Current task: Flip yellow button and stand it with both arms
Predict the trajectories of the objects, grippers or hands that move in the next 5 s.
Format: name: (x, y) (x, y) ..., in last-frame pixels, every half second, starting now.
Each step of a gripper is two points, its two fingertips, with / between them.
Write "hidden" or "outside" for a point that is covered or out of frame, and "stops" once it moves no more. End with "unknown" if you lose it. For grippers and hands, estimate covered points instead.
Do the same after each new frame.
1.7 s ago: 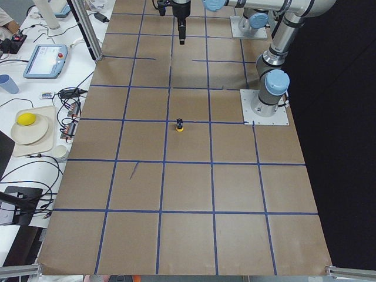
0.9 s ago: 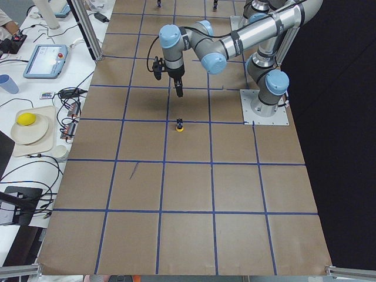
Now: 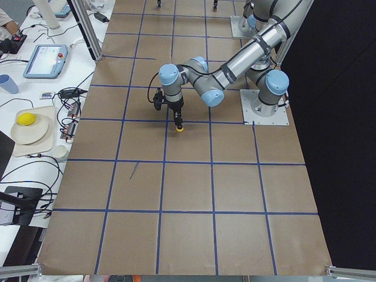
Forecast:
yellow button with black body: (180, 125) (180, 125) (180, 125) (179, 116) (176, 94) (172, 64) hidden hidden hidden hidden hidden
robot's left gripper: (180, 126)/(180, 112) (179, 130)/(179, 117) (180, 128)/(180, 120) (179, 124)/(179, 118) (174, 96)/(175, 89) (169, 60)/(170, 52) (170, 28)/(171, 20) (176, 10)/(177, 1) (178, 8)/outside (177, 7)/outside (176, 5)/outside
robot's right gripper: outside outside outside outside outside outside/(185, 0) outside/(182, 1) (165, 0)/(180, 2) (166, 0)/(181, 2) (168, 1)/(183, 2) outside/(185, 0)

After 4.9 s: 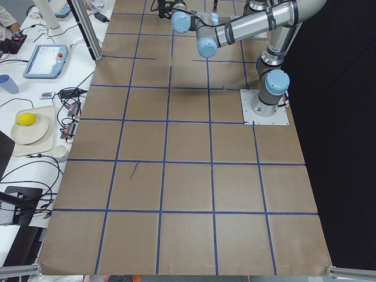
robot's left gripper: (176, 6)/outside (175, 5)/outside (176, 5)/outside (177, 4)/outside (178, 5)/outside (178, 8)/outside (176, 12)/outside (172, 15)/outside (179, 34)/(177, 18) (185, 40)/(184, 28) (189, 40)/(188, 28)
robot's right gripper: (170, 0)/(185, 1) outside outside/(184, 0) (172, 0)/(183, 1) (174, 1)/(181, 1) (174, 1)/(181, 1) outside/(179, 0) outside outside outside outside

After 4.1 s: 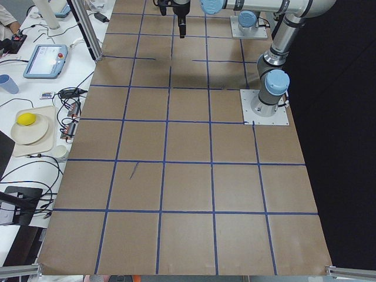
robot's left gripper: (181, 38)/(179, 24) (186, 40)/(185, 28) (189, 40)/(189, 28) stops
robot's right gripper: outside outside outside outside outside outside (186, 2)/(181, 0) (186, 2)/(182, 1) (187, 2)/(182, 1) (187, 3)/(182, 2) (189, 2)/outside

